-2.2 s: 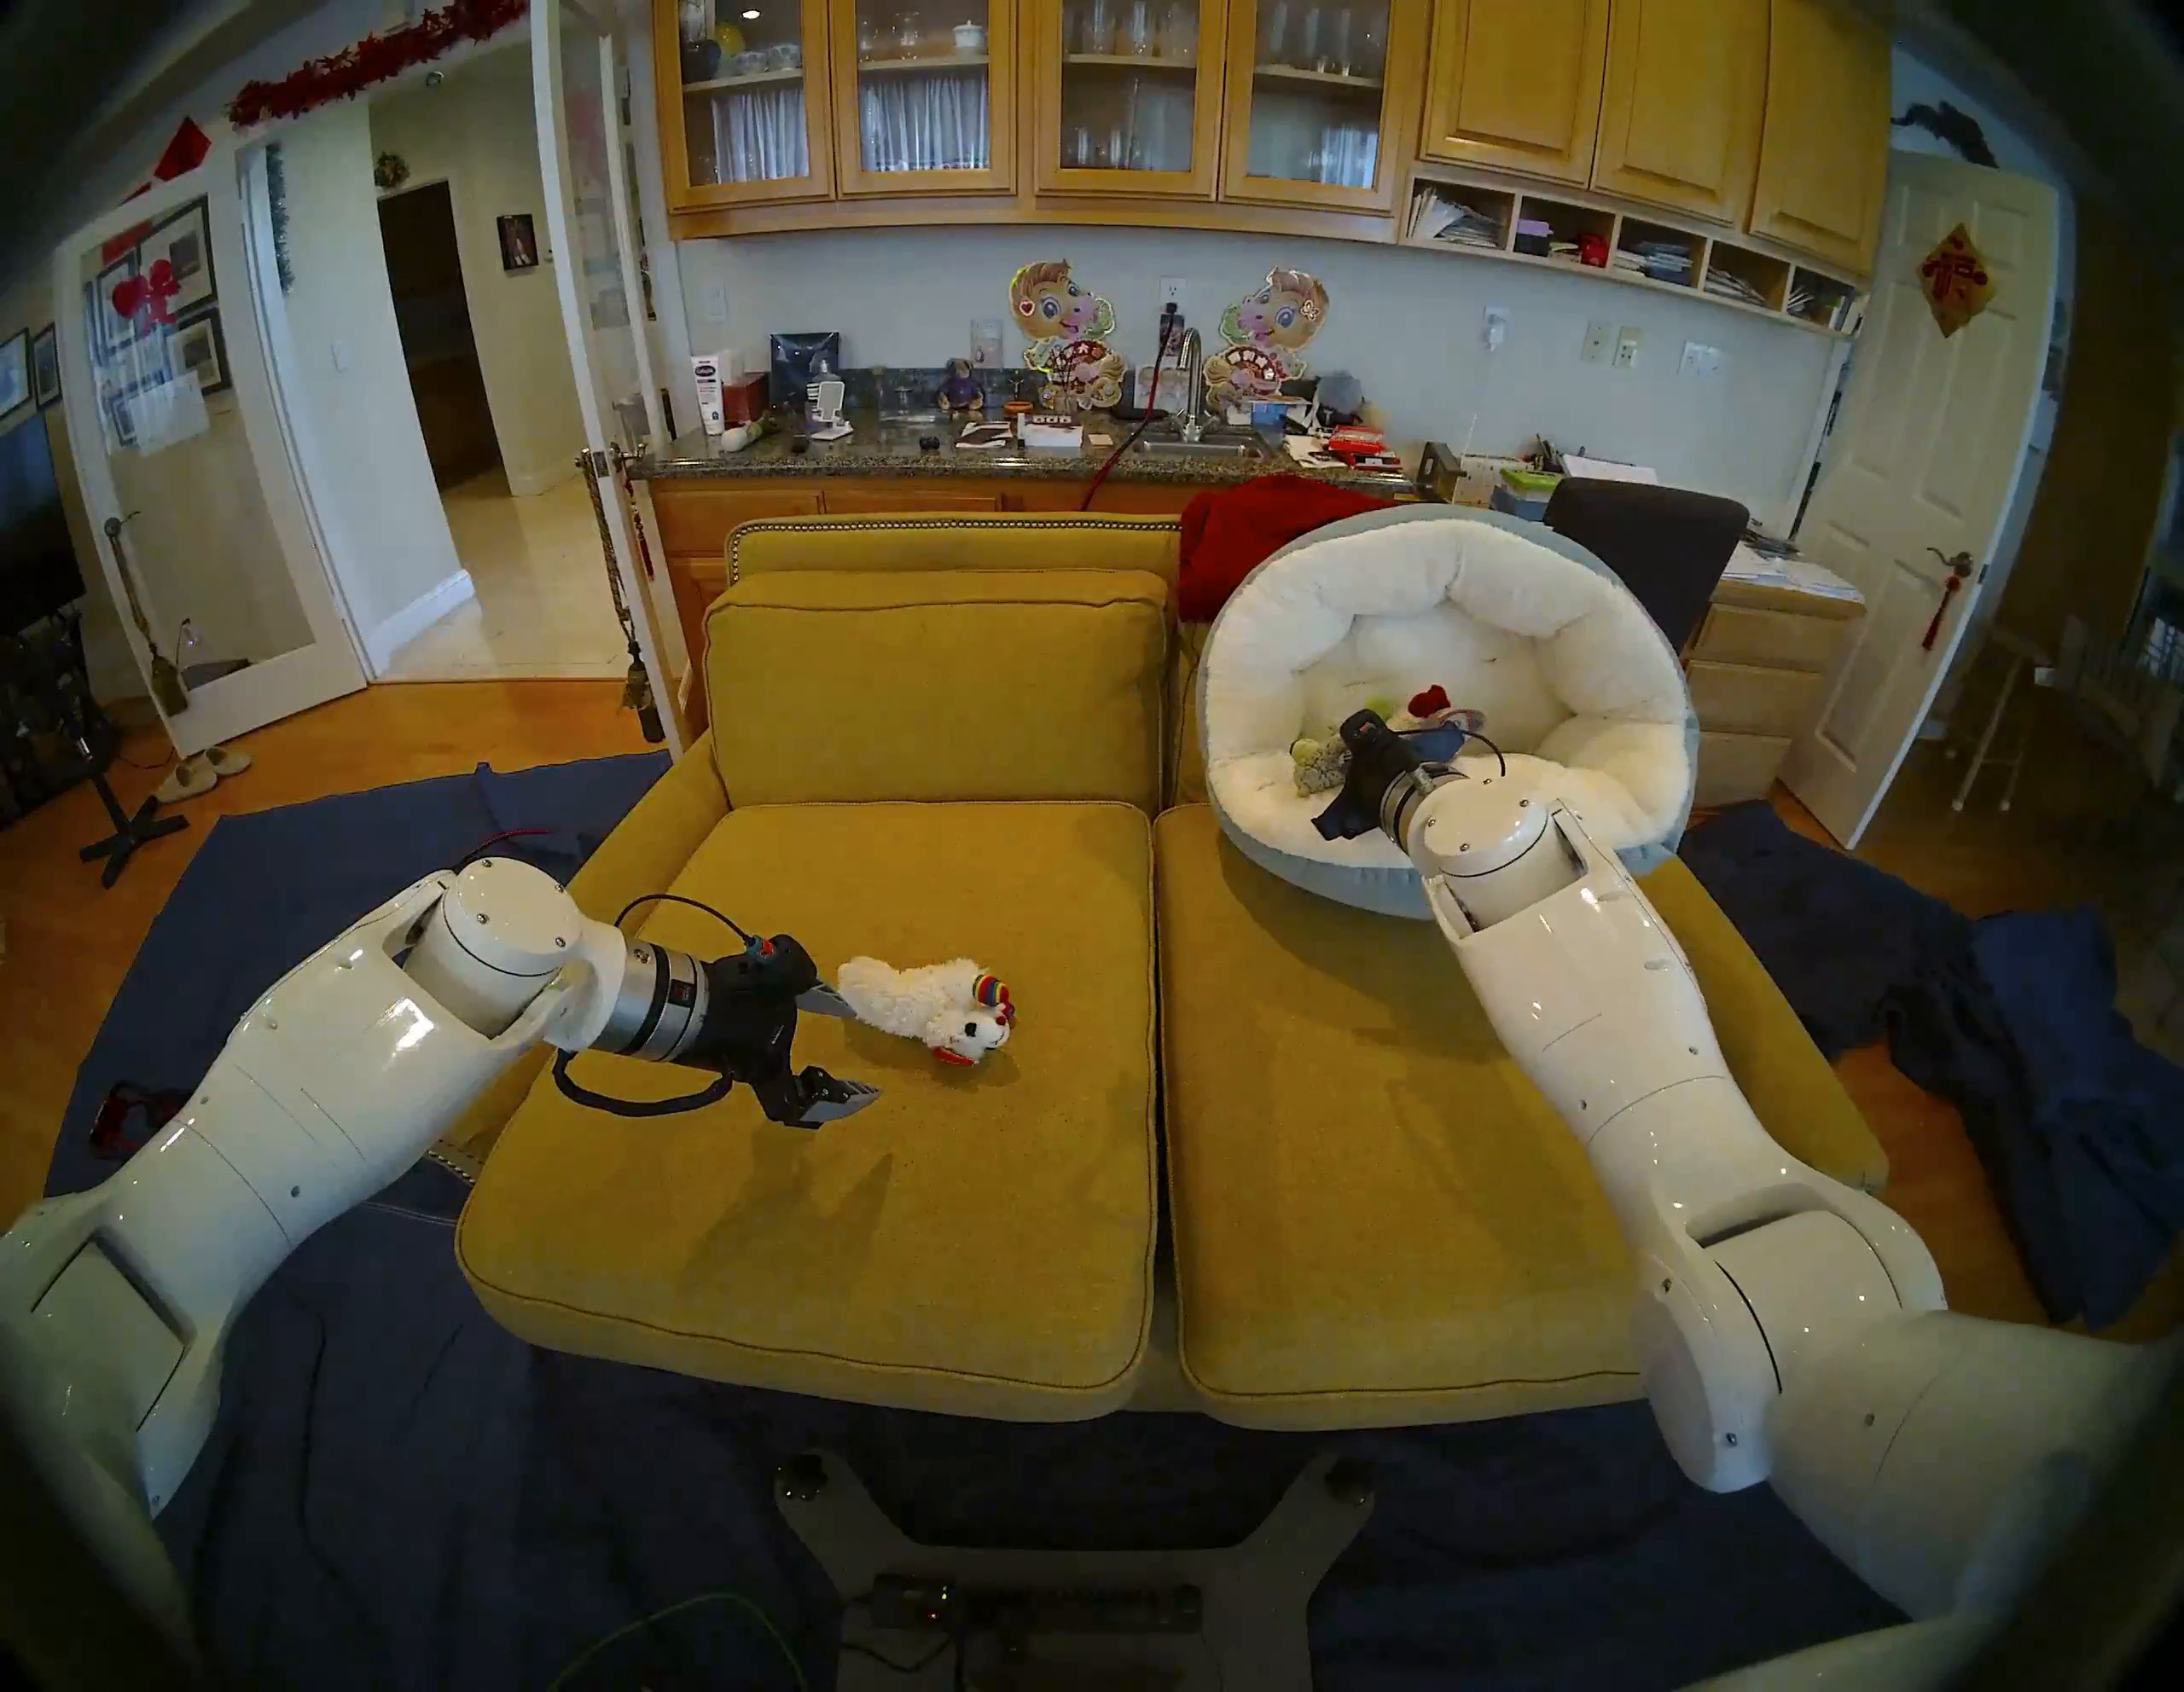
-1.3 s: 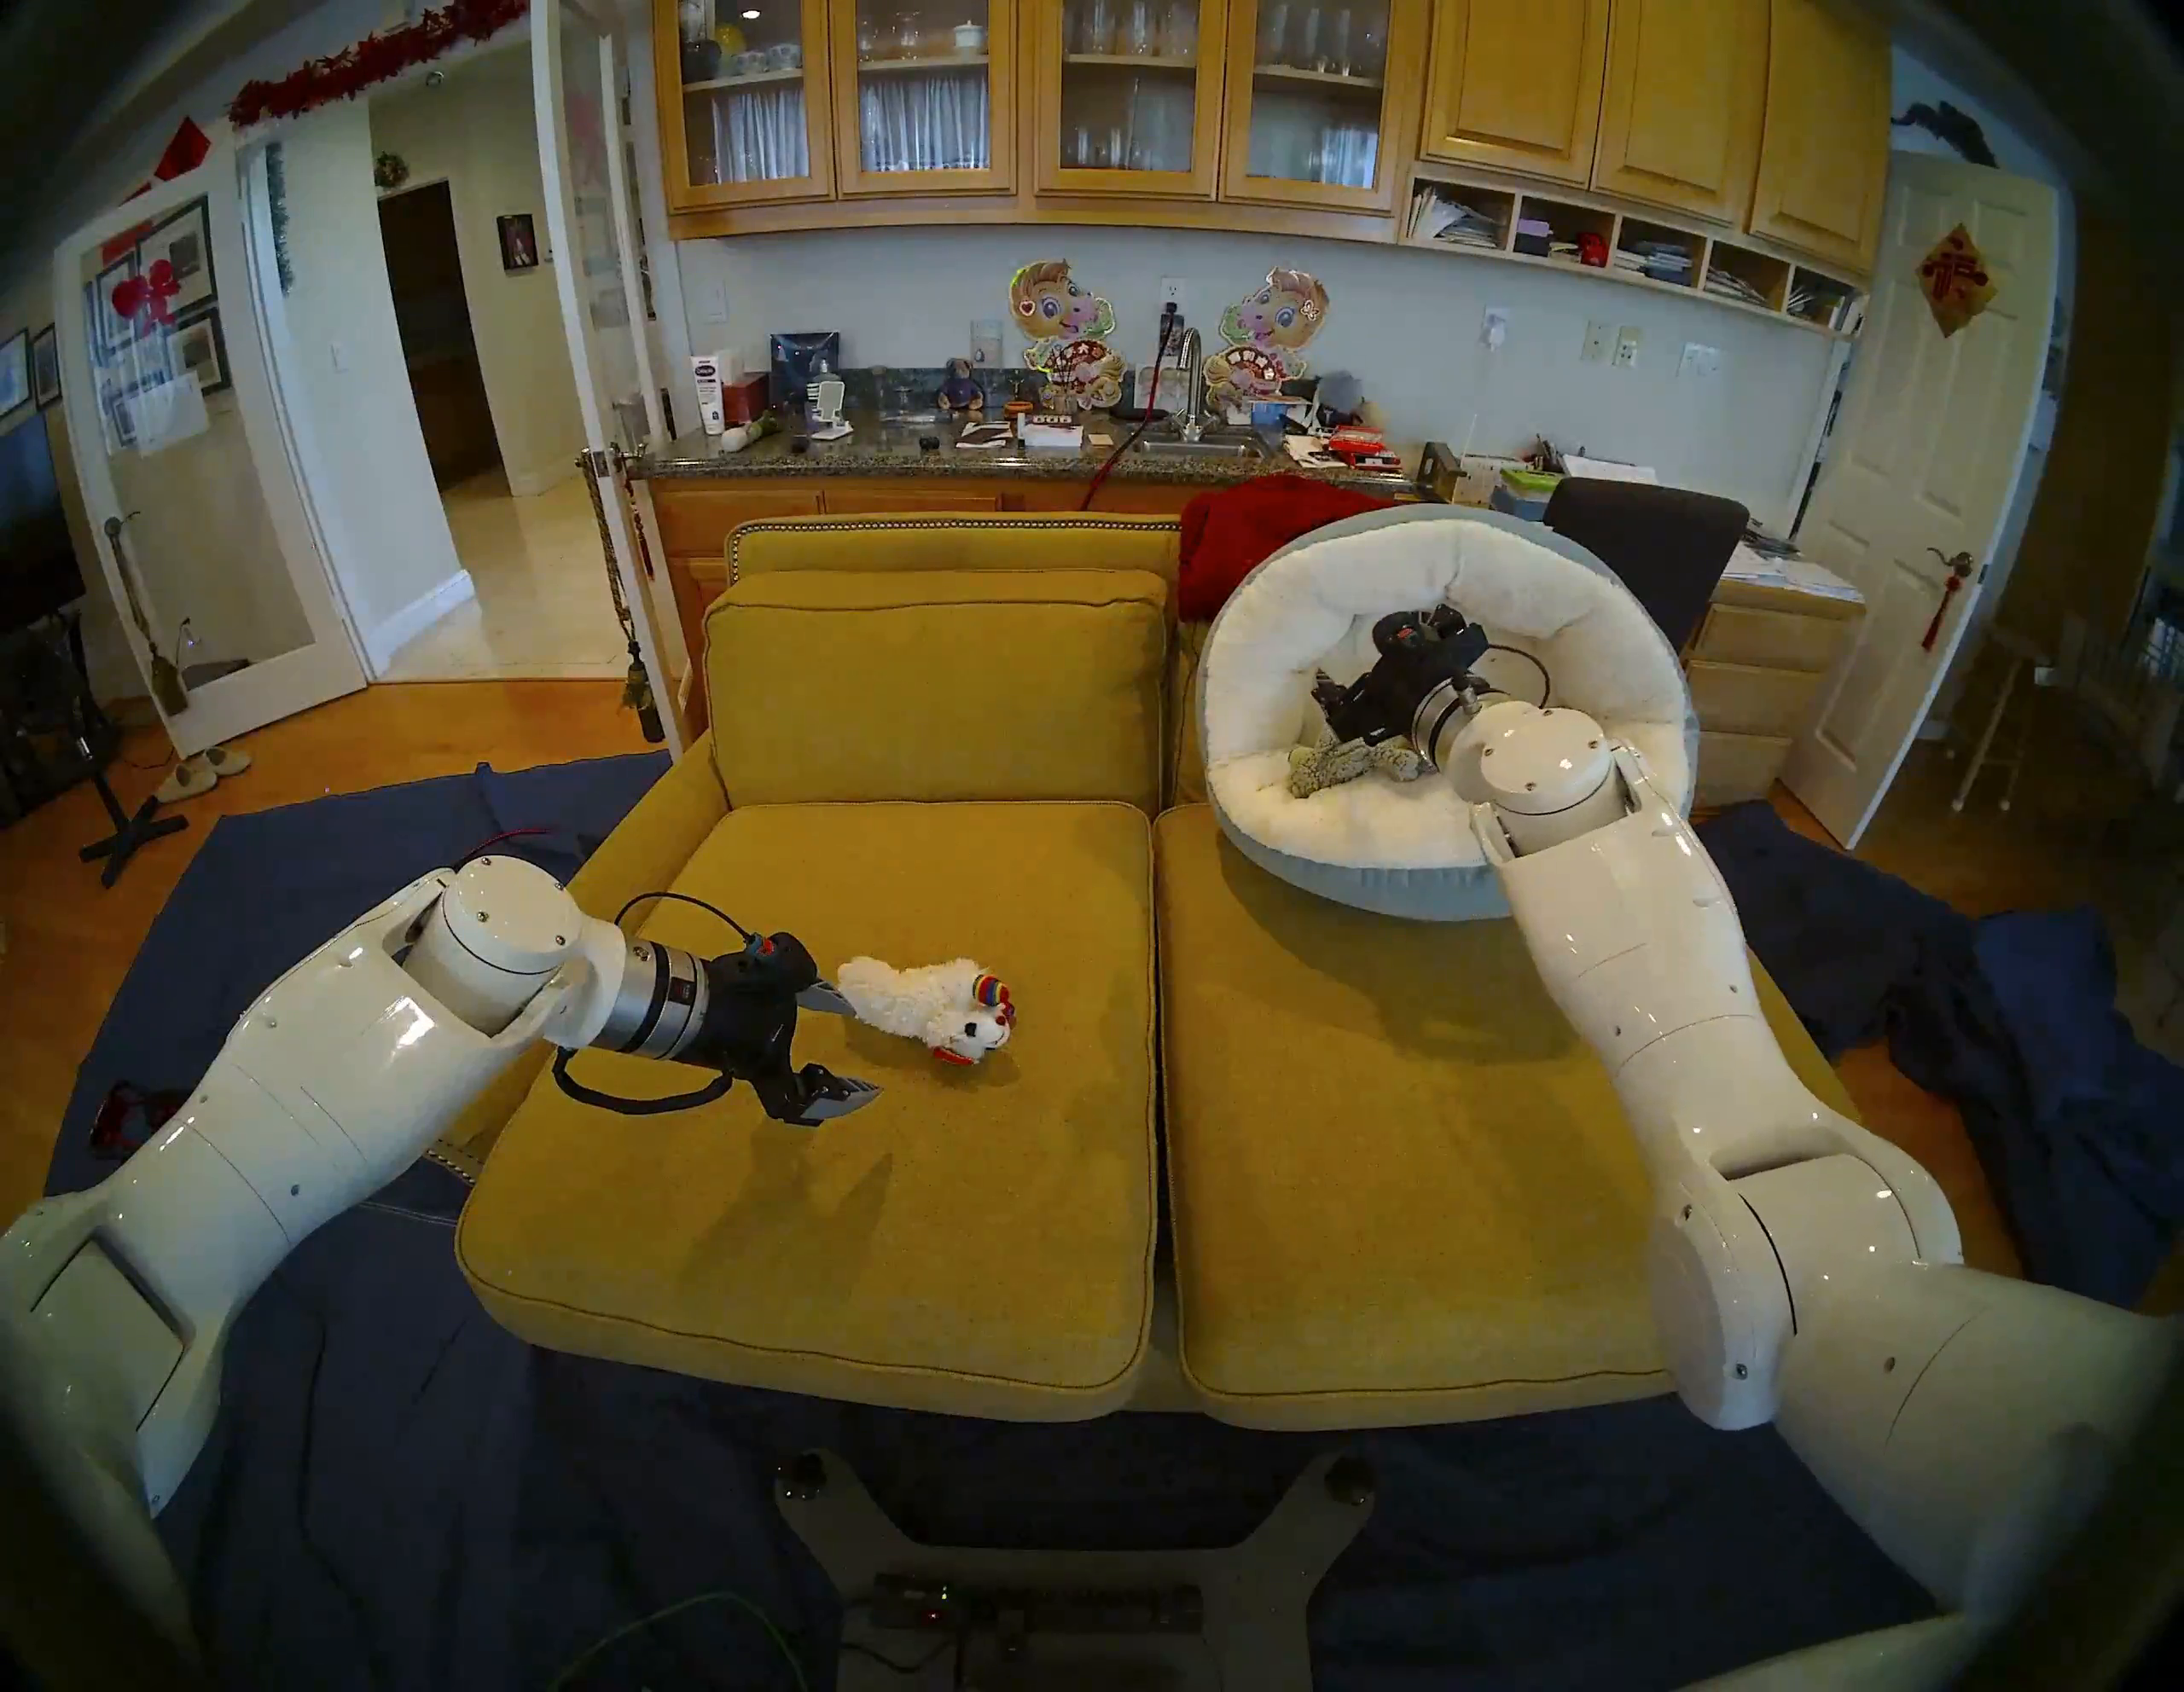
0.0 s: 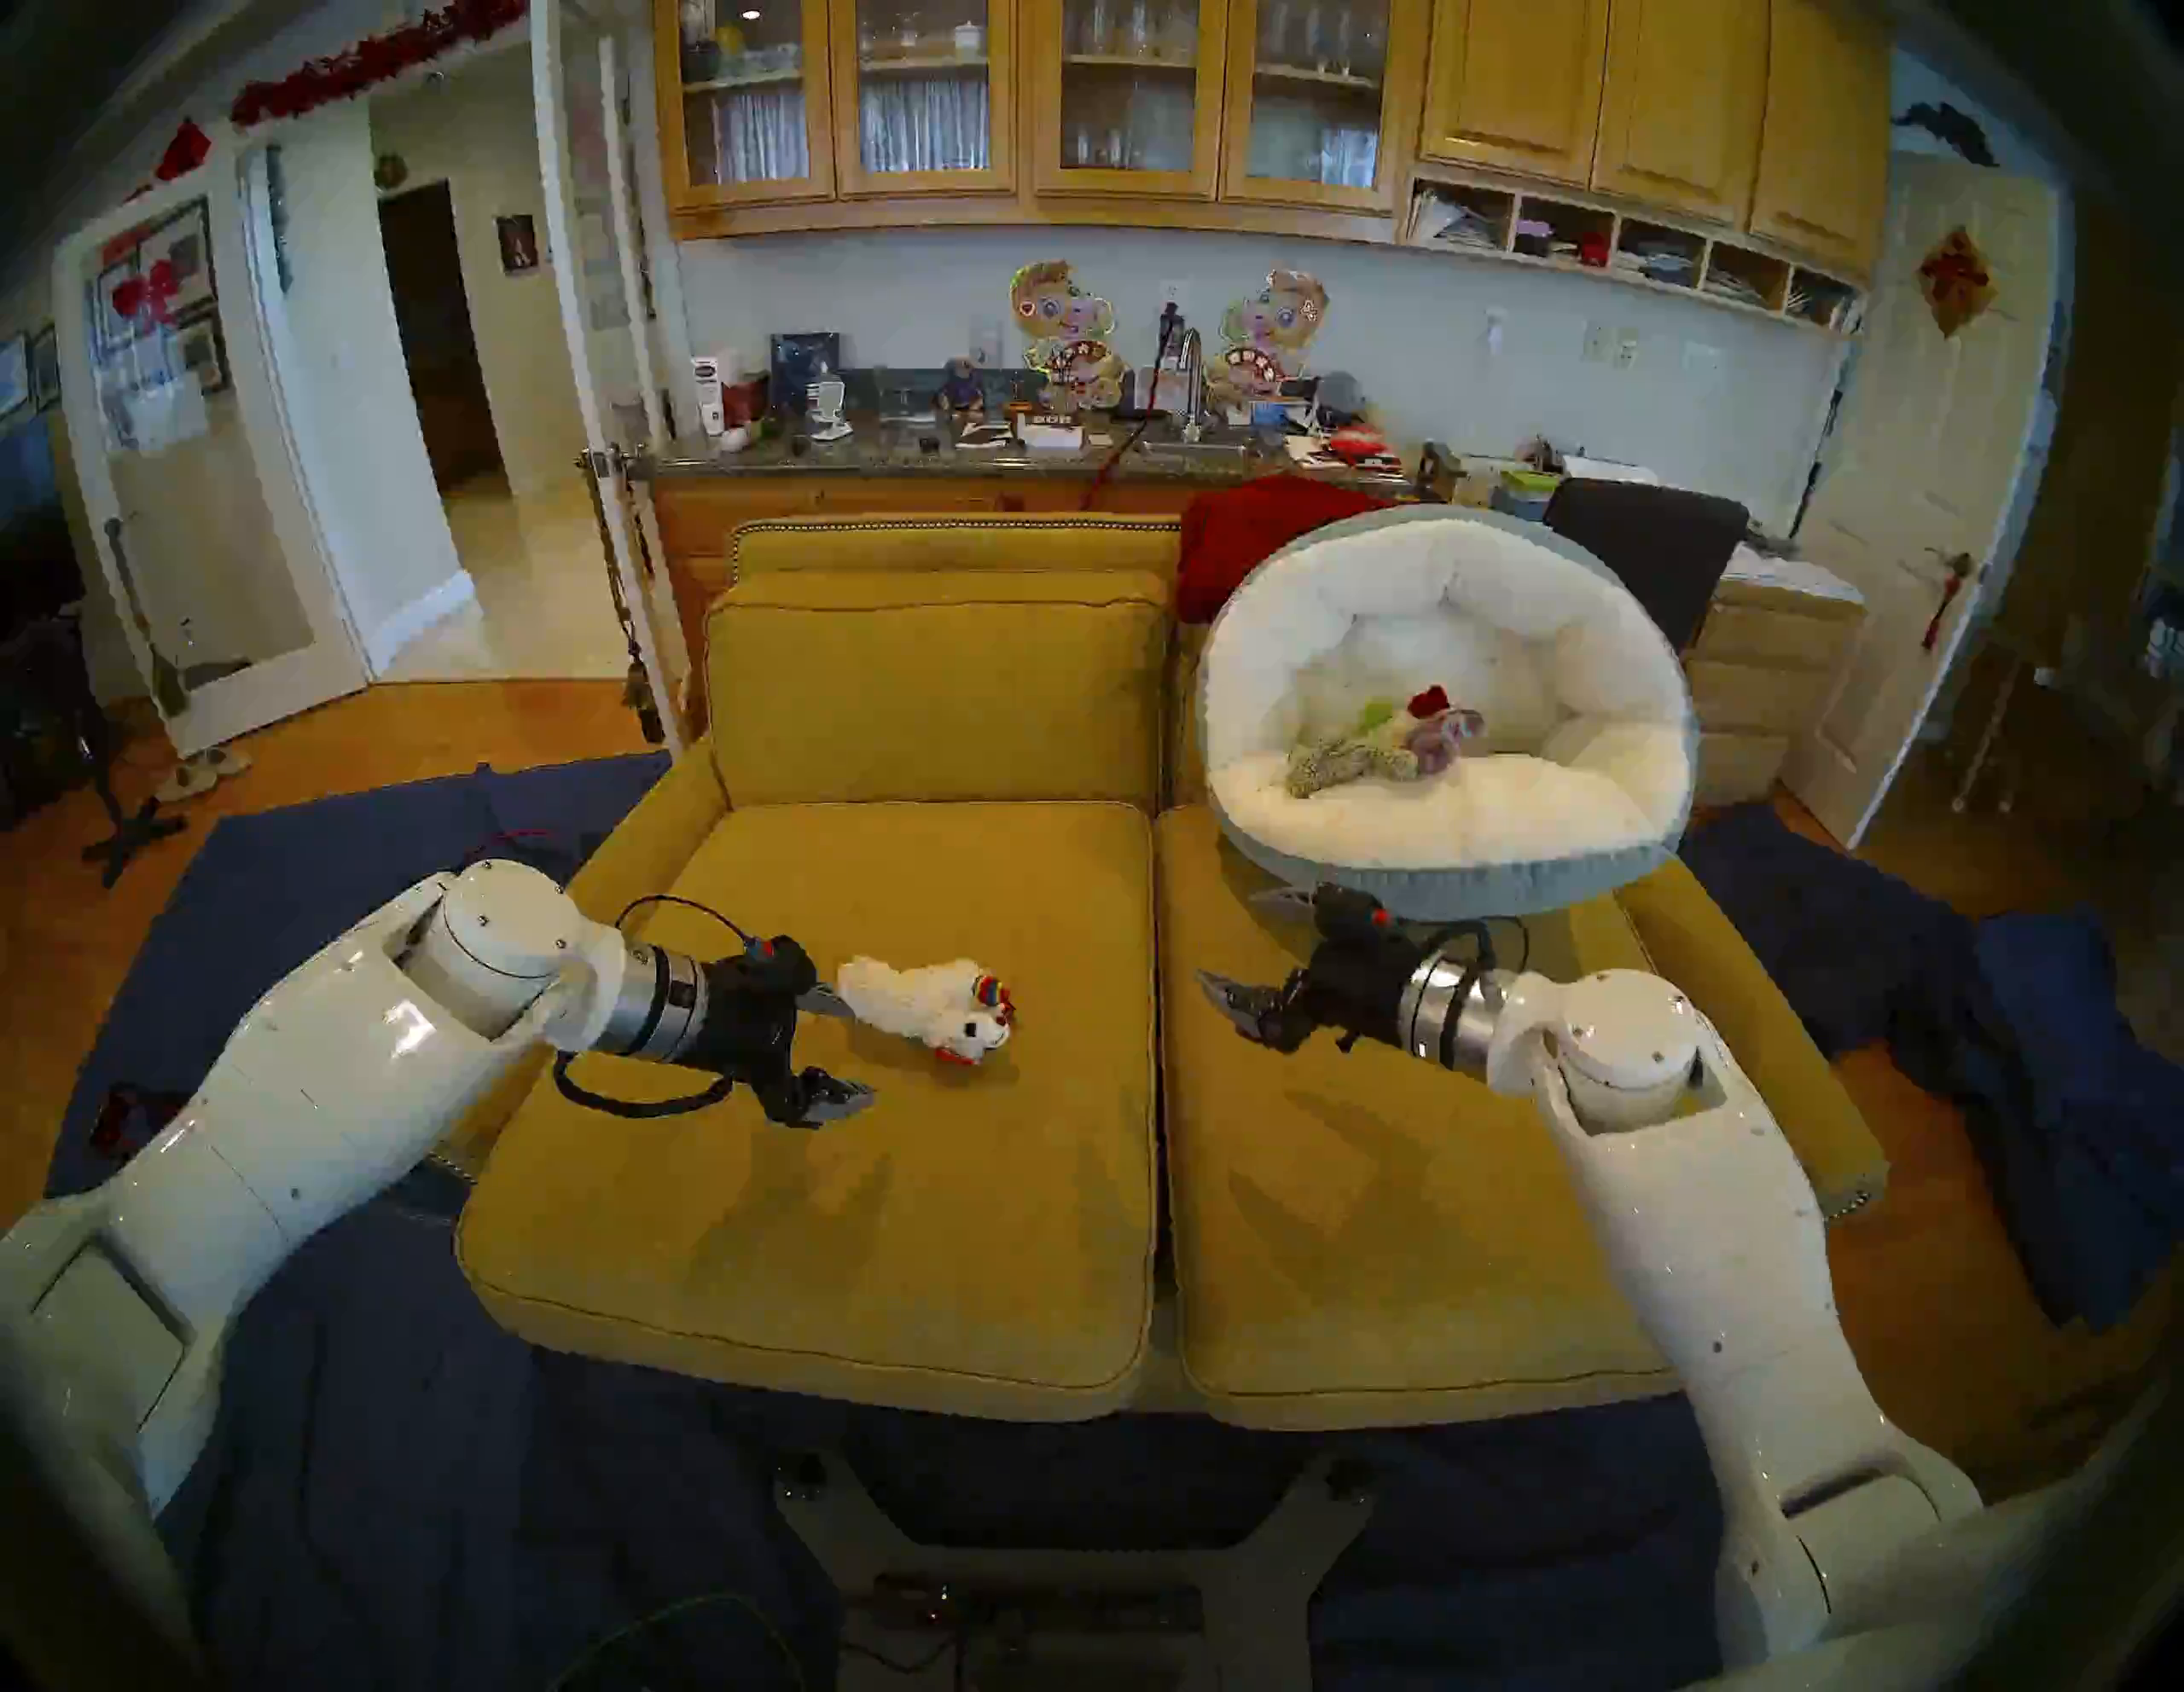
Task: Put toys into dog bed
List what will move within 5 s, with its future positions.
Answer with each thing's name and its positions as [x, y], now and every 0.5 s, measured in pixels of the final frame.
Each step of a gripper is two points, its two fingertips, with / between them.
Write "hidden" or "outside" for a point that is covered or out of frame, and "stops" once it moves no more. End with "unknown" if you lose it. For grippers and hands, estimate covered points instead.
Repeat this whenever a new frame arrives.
white plush lamb toy: [928, 1006] [928, 1006] [928, 1006] [928, 1006] [928, 1006] [928, 1006] [928, 1006] [928, 1006] [939, 1003] [967, 985] [1001, 959]
robot's left gripper: [816, 1002]/[841, 1079] [816, 1001]/[841, 1078] [816, 998]/[841, 1076] [817, 997]/[841, 1075] [808, 981]/[834, 1057] [814, 895]/[840, 971] [832, 919]/[849, 996] [859, 939]/[872, 1011] [868, 994]/[871, 1021] [900, 967]/[901, 976] [929, 931]/[928, 941]
robot's right gripper: [1292, 894]/[1239, 957] [1296, 1004]/[1256, 1080] [1348, 1058]/[1322, 1141] [1363, 1076]/[1322, 1148] [1341, 1076]/[1297, 1143] [1342, 1077]/[1299, 1141] [1347, 1074]/[1305, 1136] stops

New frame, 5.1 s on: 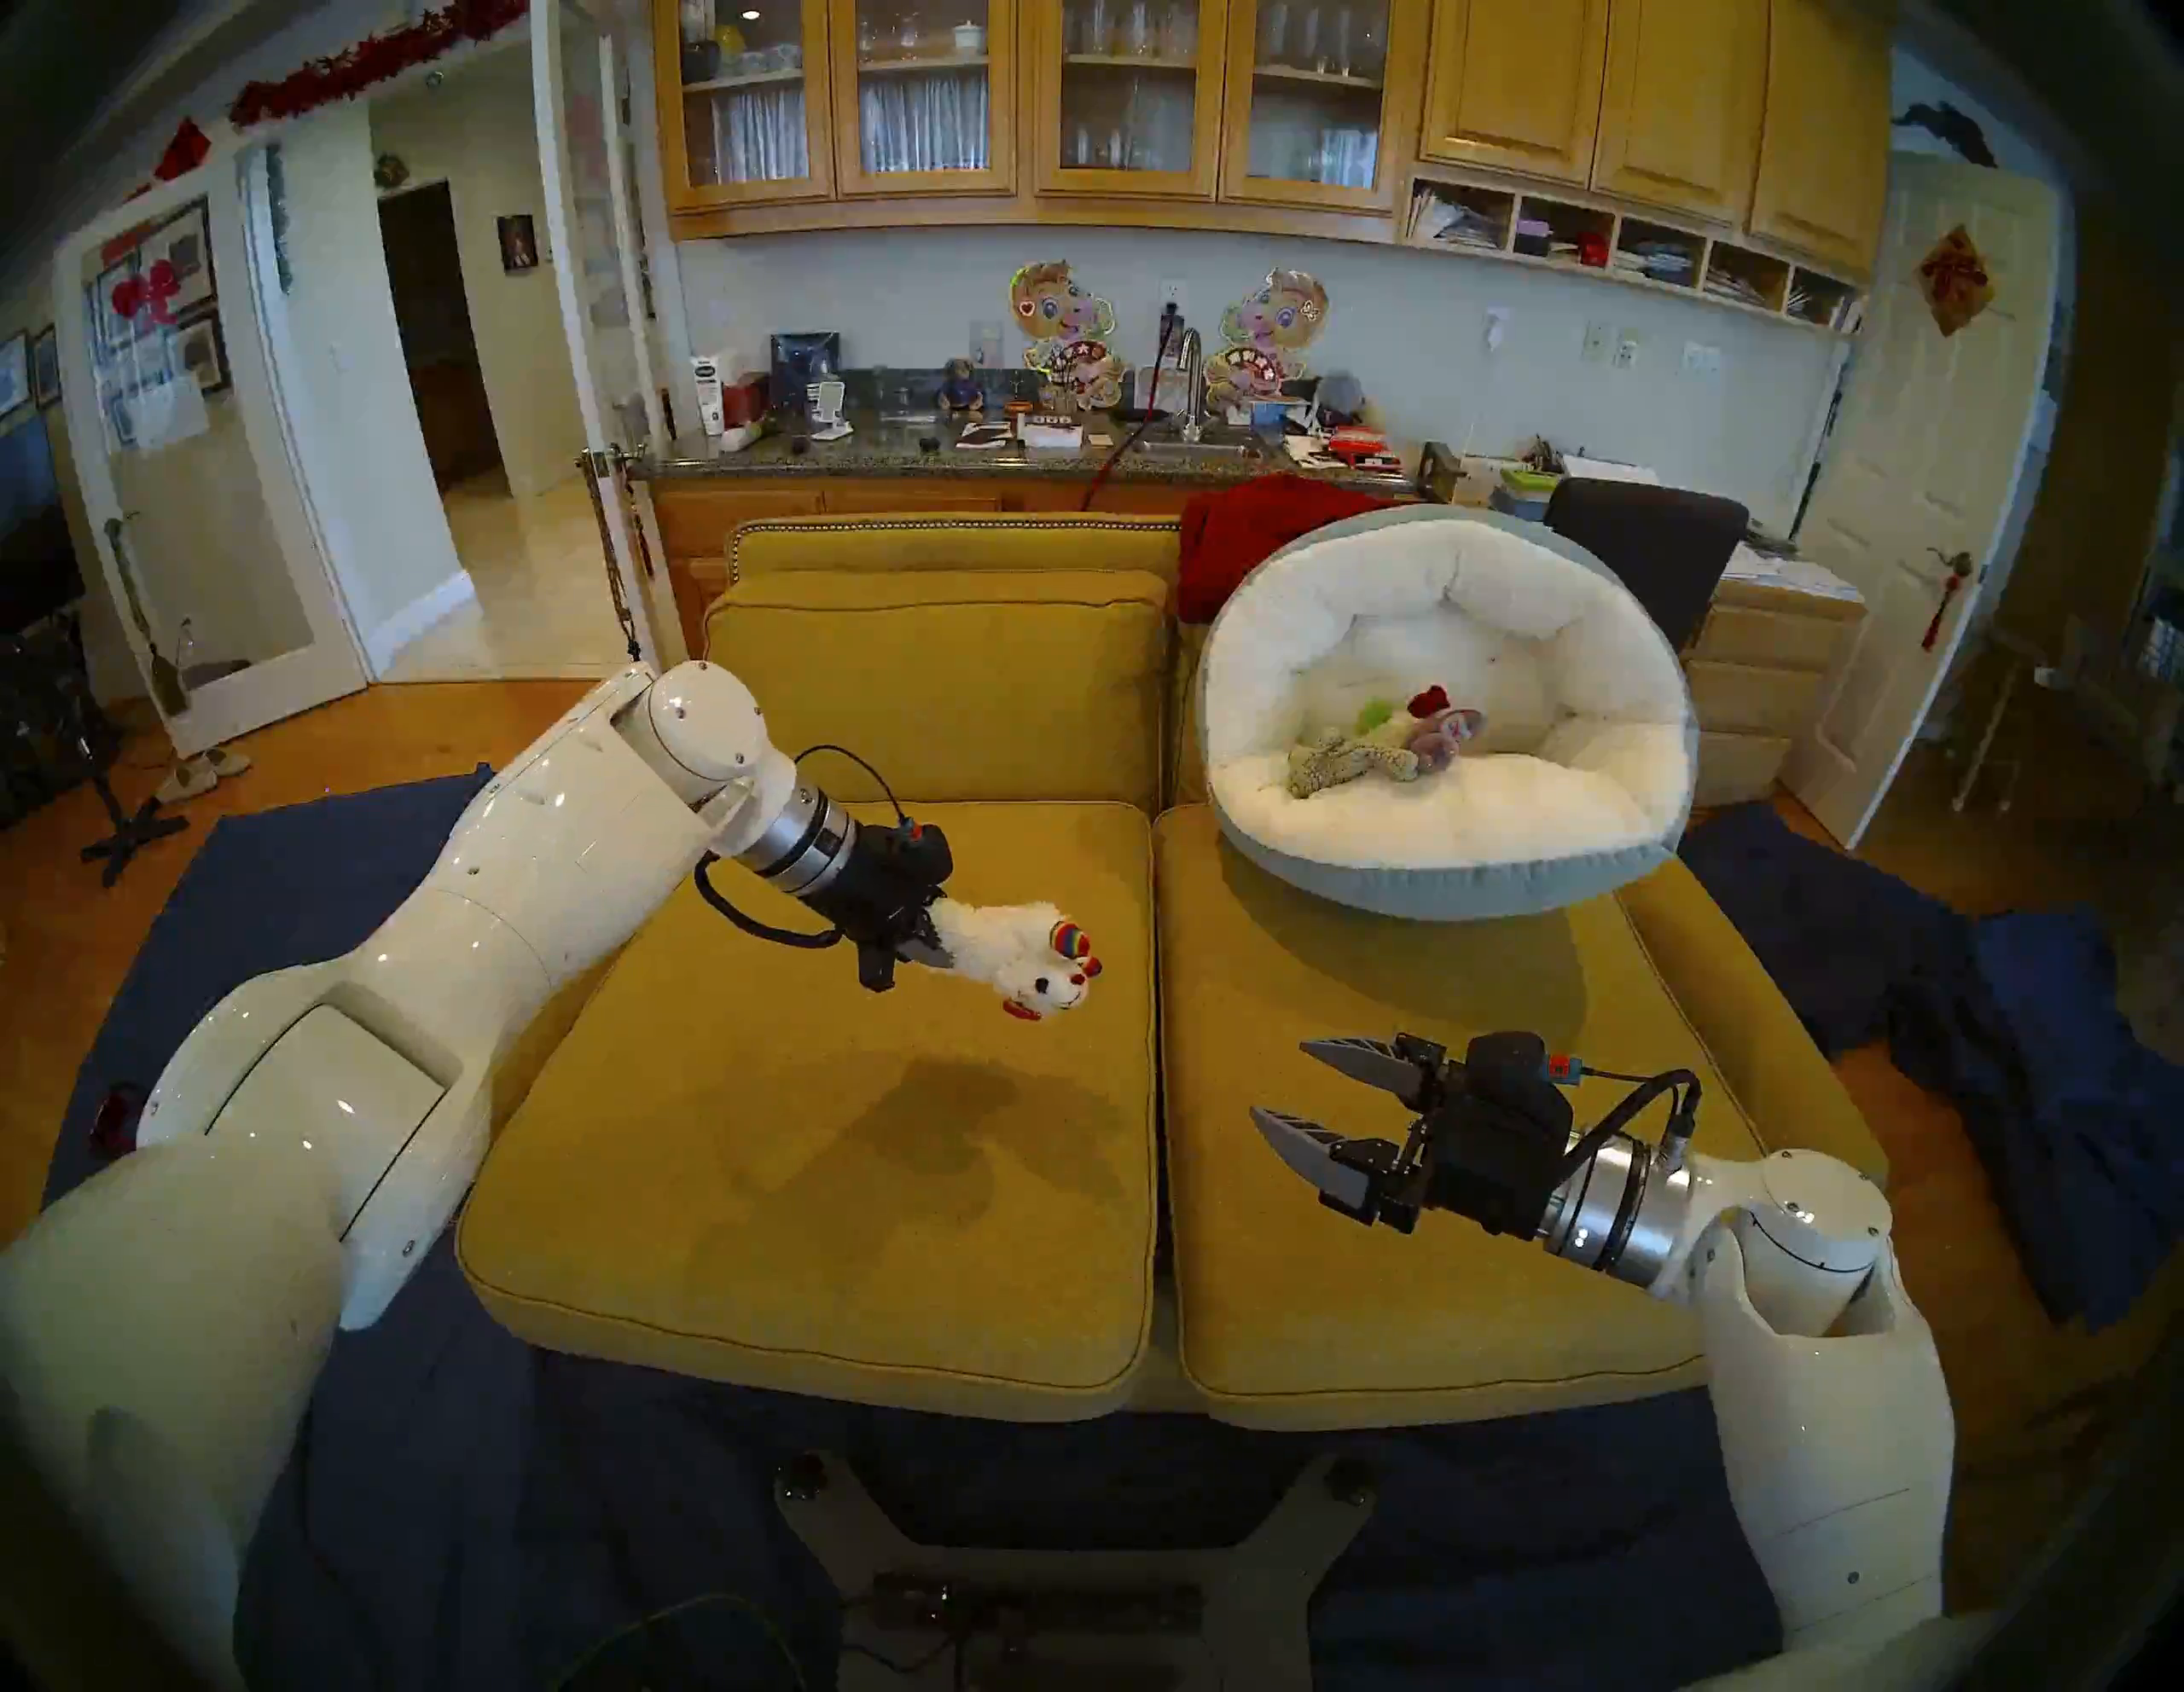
white plush lamb toy: [1010, 952] [1065, 938] [1102, 948] [1121, 978] [1161, 991] [1197, 999] [1216, 1003] stops
robot's left gripper: [937, 929]/[937, 940] [988, 916]/[987, 926] [1024, 918]/[1024, 928] [1032, 946]/[1031, 957] [1070, 957]/[1070, 968] [1108, 961]/[1107, 972] [1129, 961]/[1129, 973] stops
robot's right gripper: [1358, 1070]/[1317, 1134] [1351, 1075]/[1312, 1142] [1352, 1070]/[1310, 1136] [1354, 1056]/[1307, 1121] [1352, 1054]/[1305, 1120] [1350, 1061]/[1304, 1126] [1336, 1070]/[1291, 1133] [1334, 1065]/[1285, 1128] [1378, 1035]/[1328, 1099] [1354, 1041]/[1303, 1107] [1324, 1031]/[1273, 1097]

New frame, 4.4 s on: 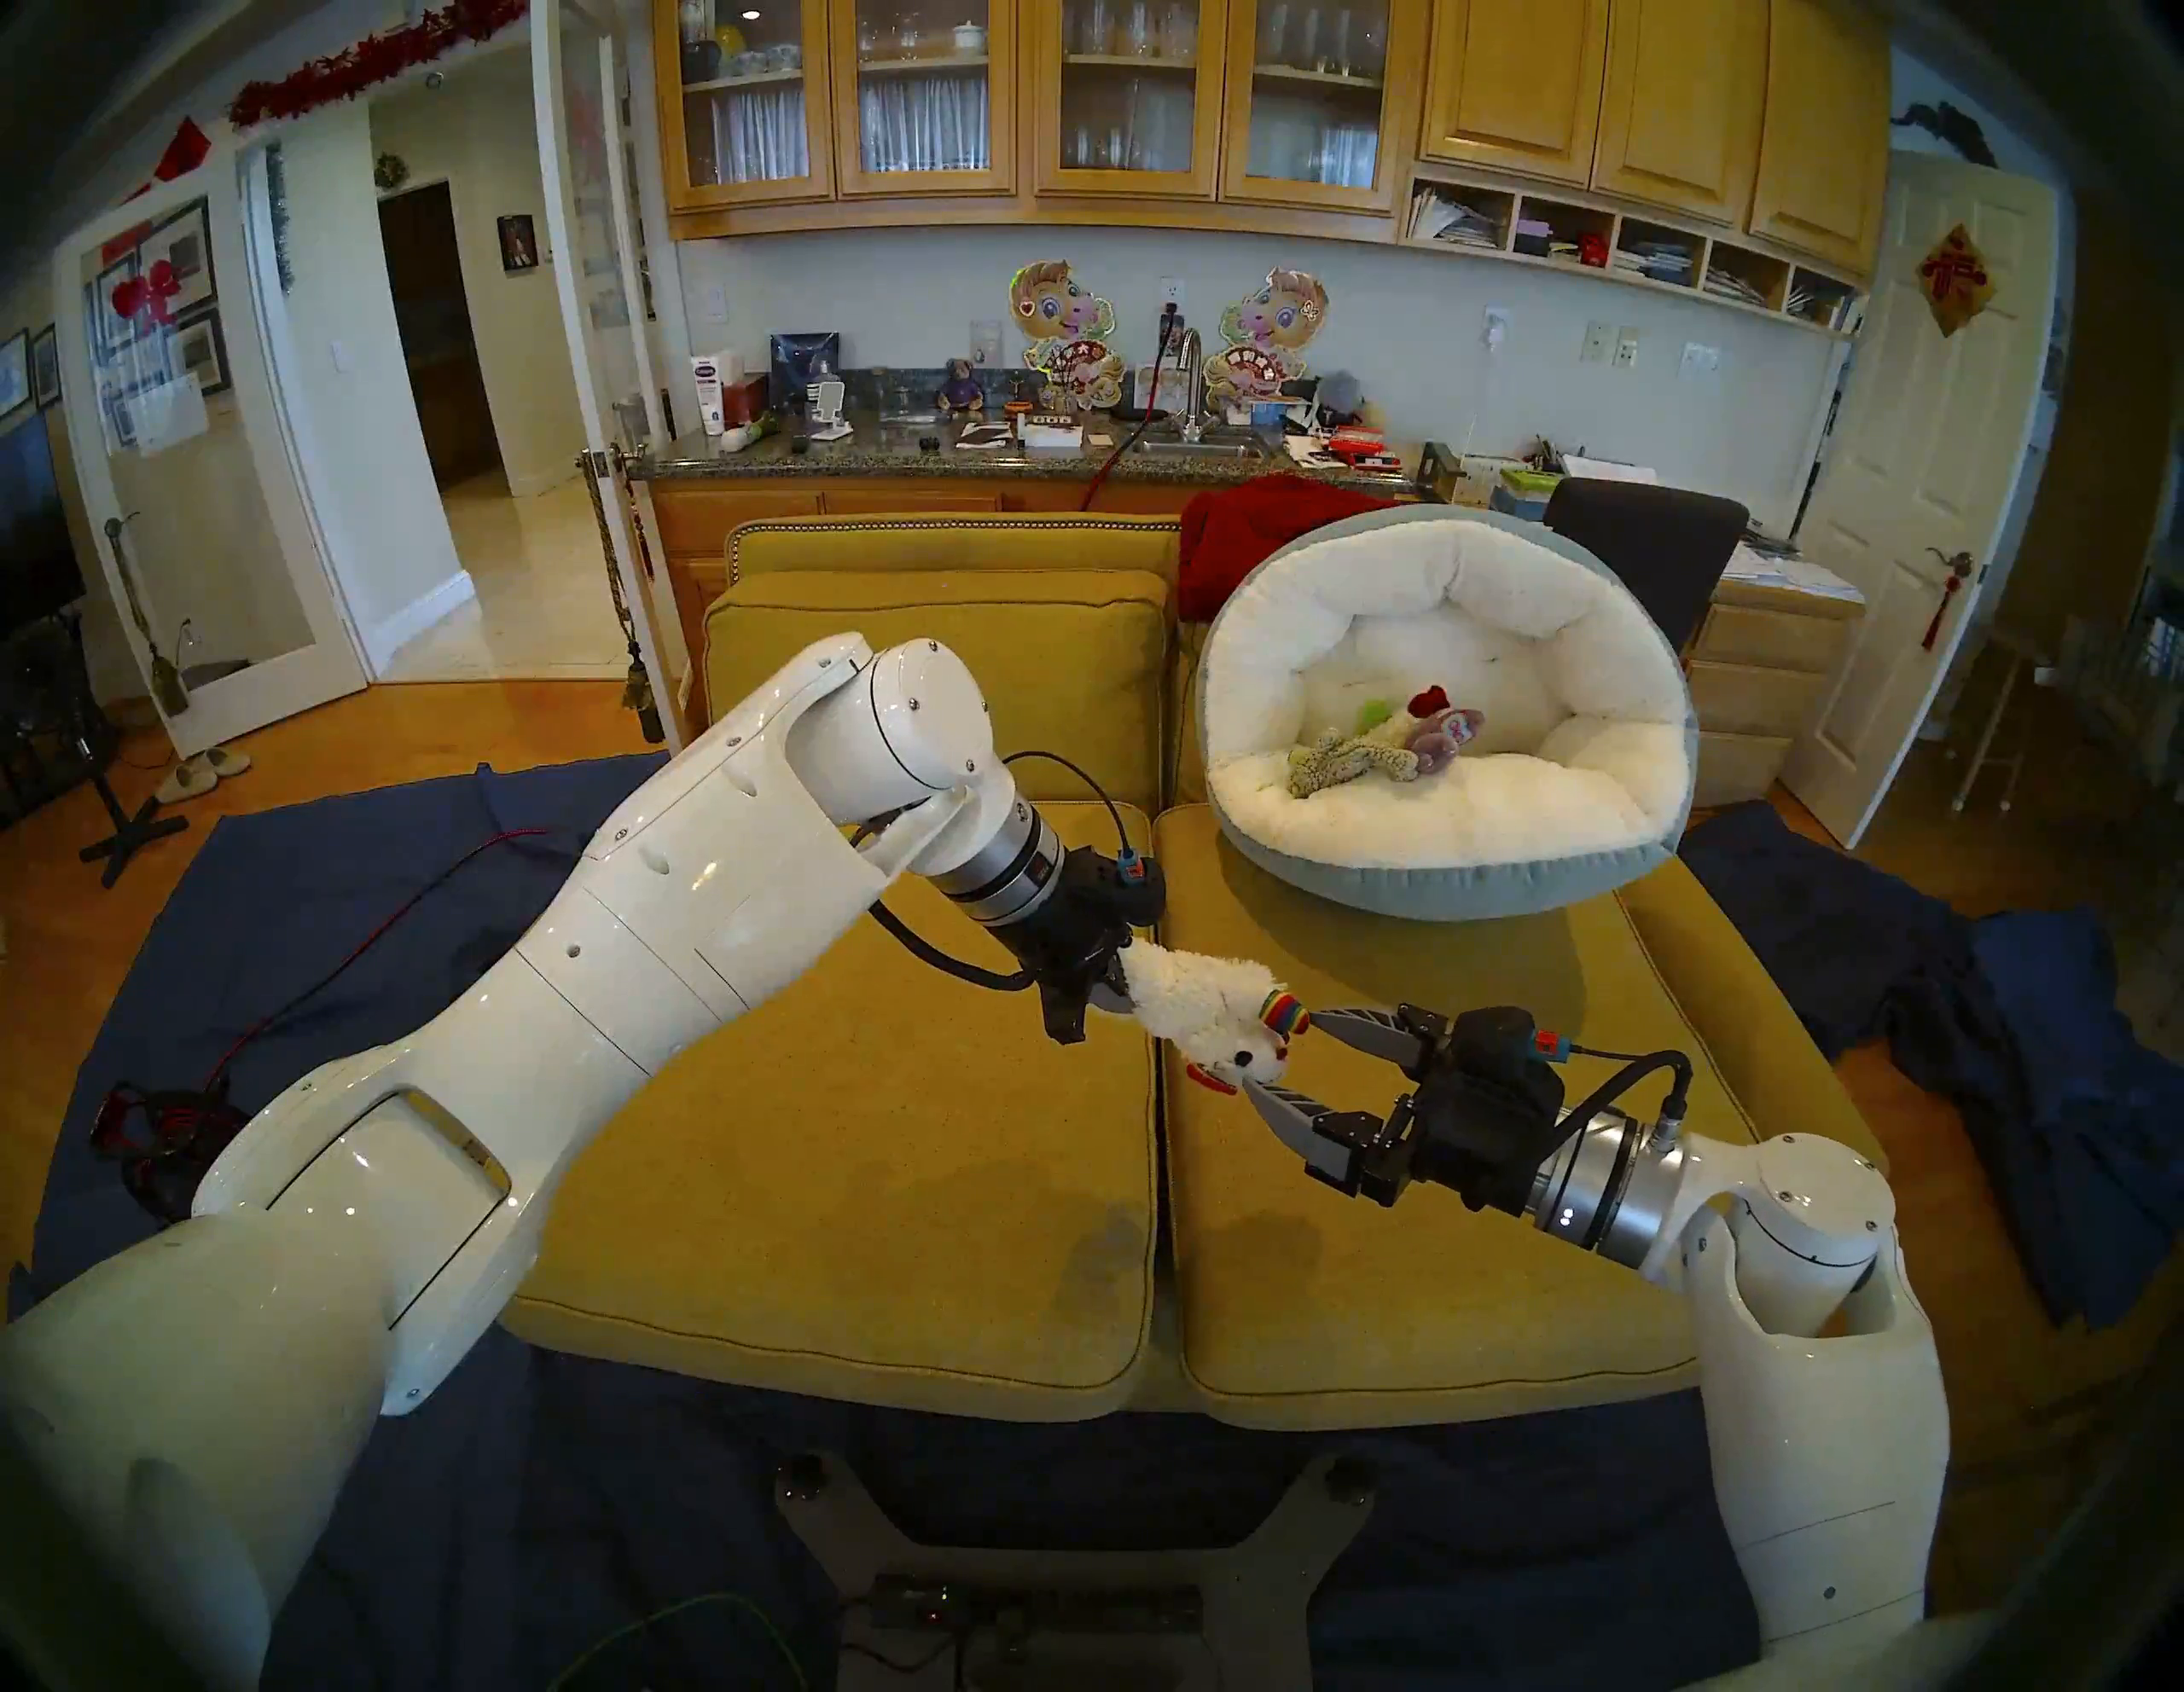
white plush lamb toy: [1208, 1010] [1220, 998] [1232, 986] [1238, 970] [1251, 958] [1292, 929] [1368, 862] [1442, 792] [1495, 746] [1505, 725] [1513, 712]
robot's left gripper: [1121, 970]/[1120, 981] [1126, 964]/[1126, 976] [1143, 947]/[1143, 959] [1165, 921]/[1165, 933] [1174, 914]/[1174, 927] [1110, 871]/[1108, 965] [1021, 840]/[1033, 925] [1036, 826]/[1066, 903] stops
robot's right gripper: [1364, 1039]/[1313, 1104] [1328, 1033]/[1277, 1100] [1316, 1024]/[1266, 1090] [1322, 1016]/[1271, 1081] [1314, 1036]/[1307, 1044] [1355, 1024]/[1348, 1032] [1424, 949]/[1416, 955] [1484, 873]/[1474, 877] [1551, 805]/[1541, 808] [1542, 790]/[1532, 794] [1546, 766]/[1536, 769]

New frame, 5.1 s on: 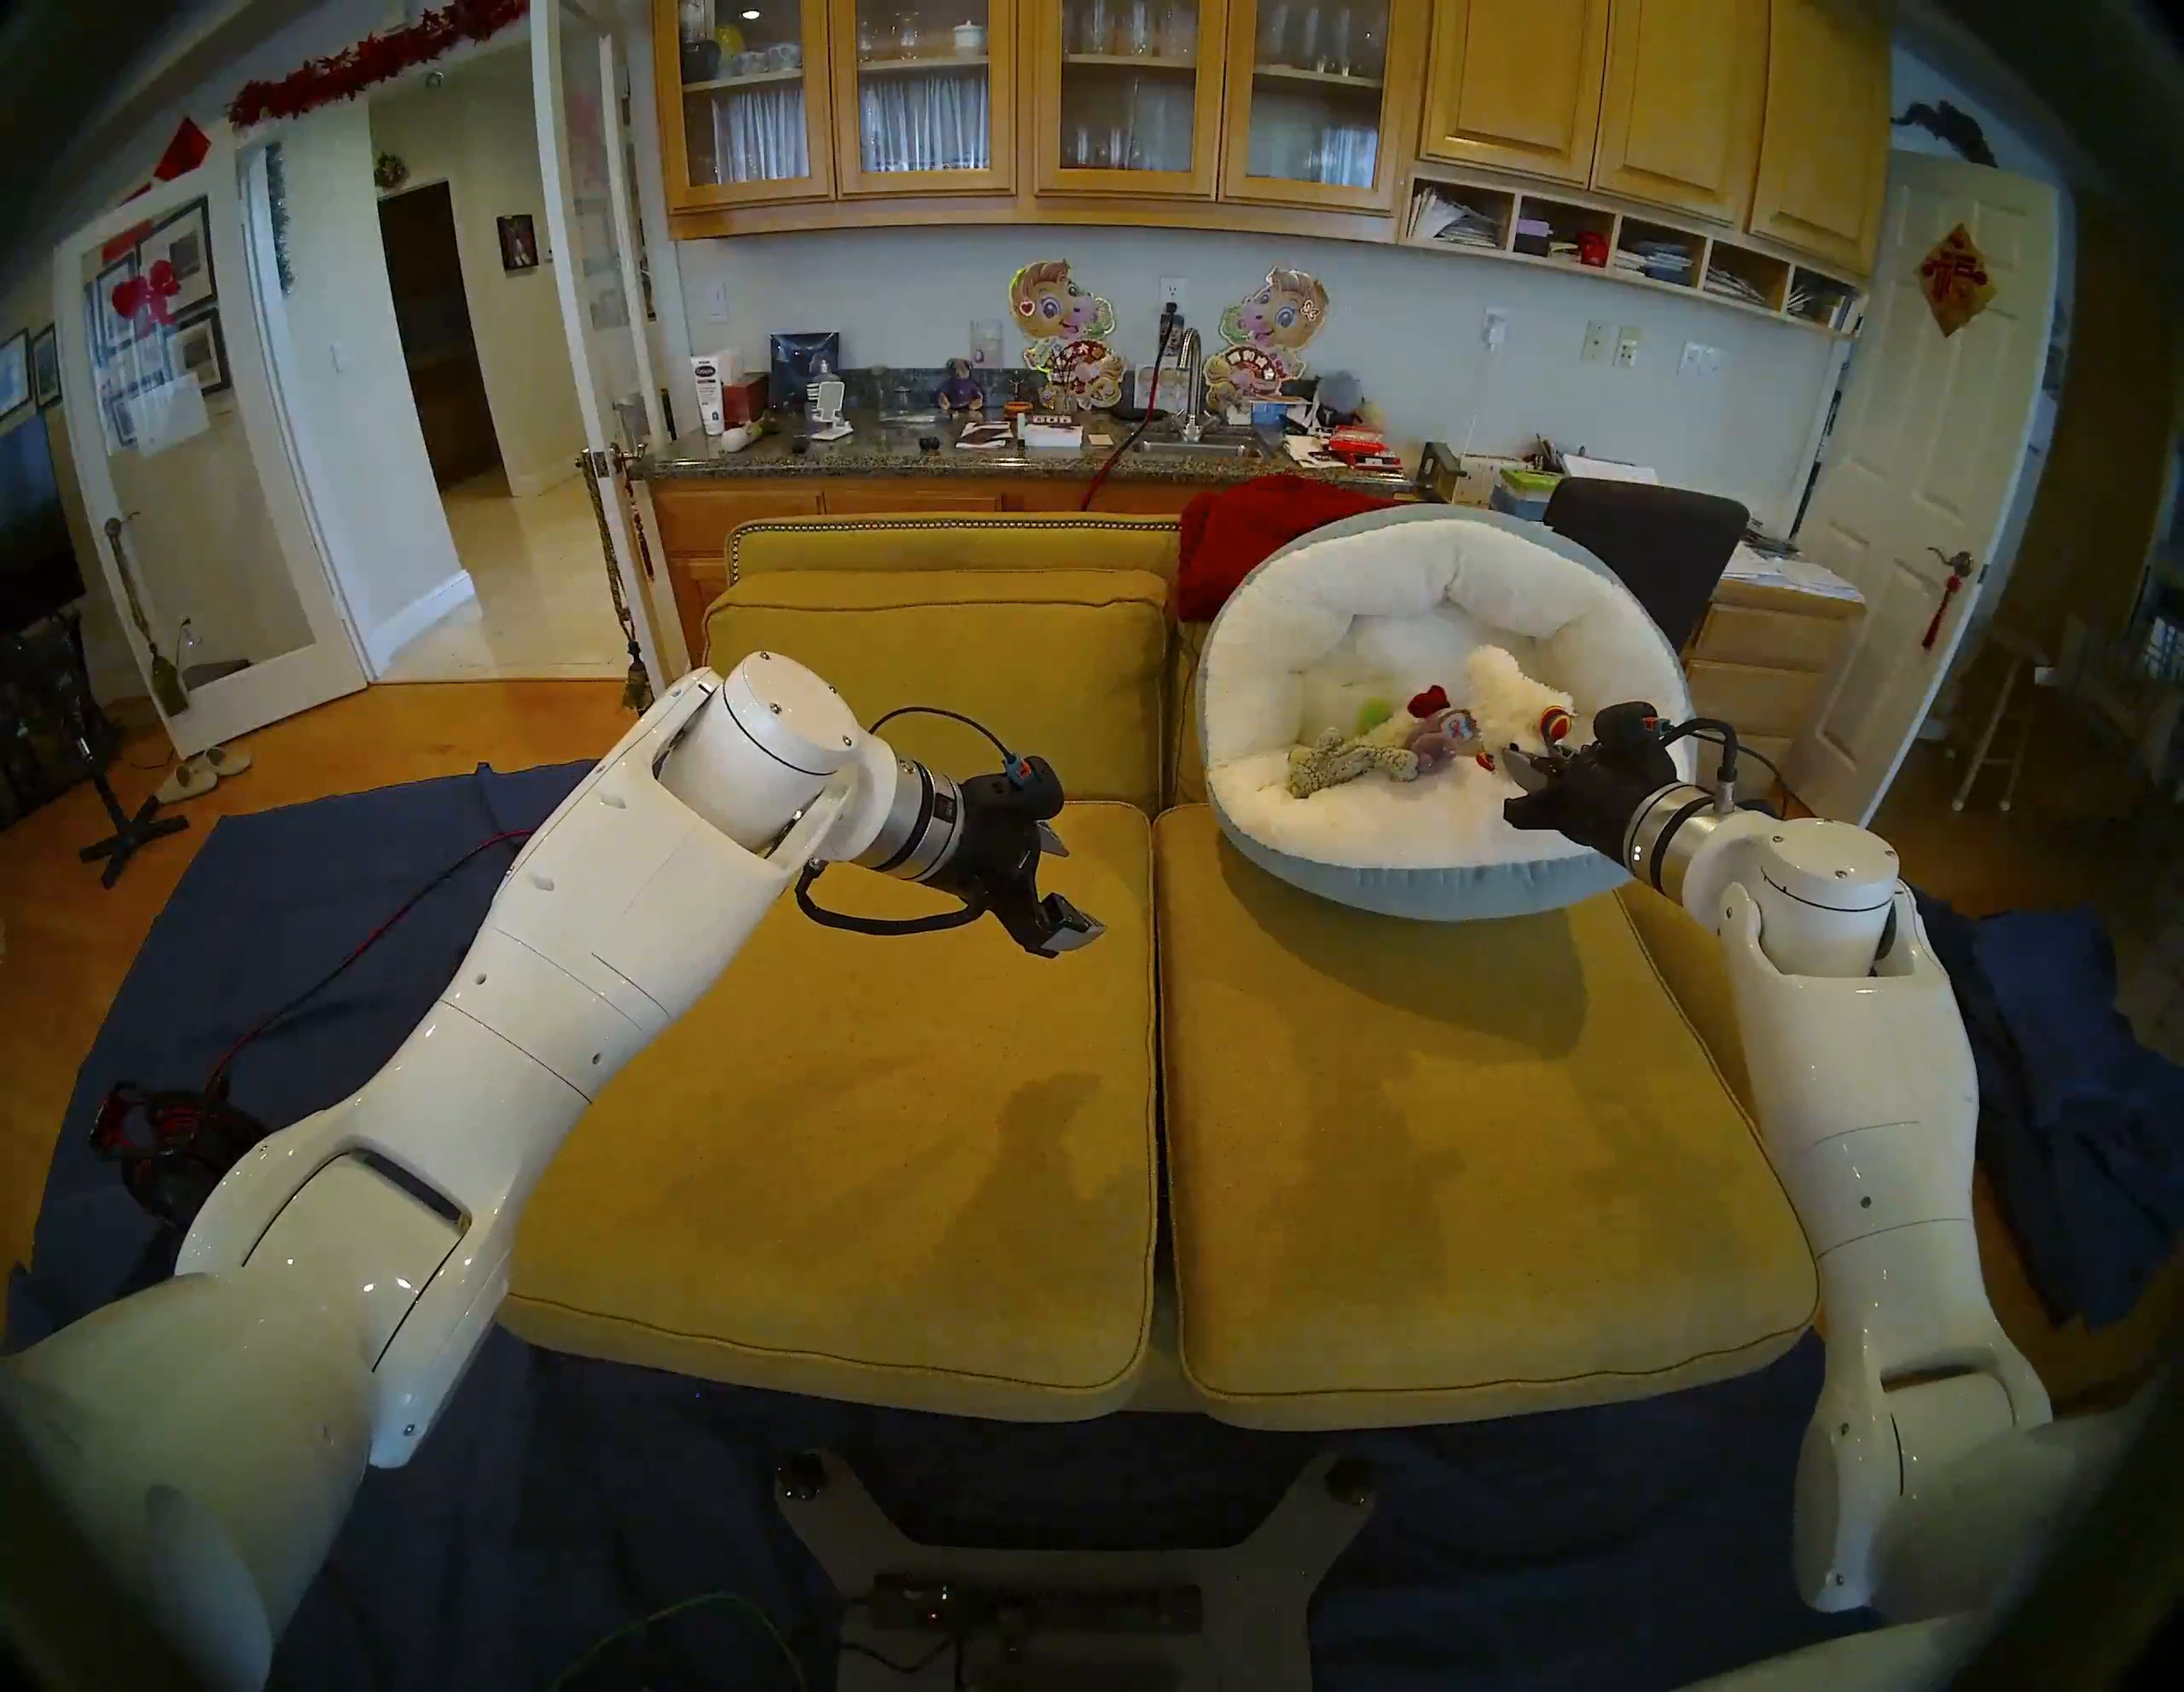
robot's right gripper: [1548, 764]/[1538, 767] [1550, 756]/[1540, 758] [1522, 748]/[1512, 750] [1562, 761]/[1485, 770] [1573, 707]/[1497, 715] [1545, 659]/[1478, 678] [1541, 729]/[1484, 760] [1565, 822]/[1515, 859] [1526, 938]/[1483, 982] [1579, 984]/[1527, 1032] [1618, 997]/[1545, 1040]

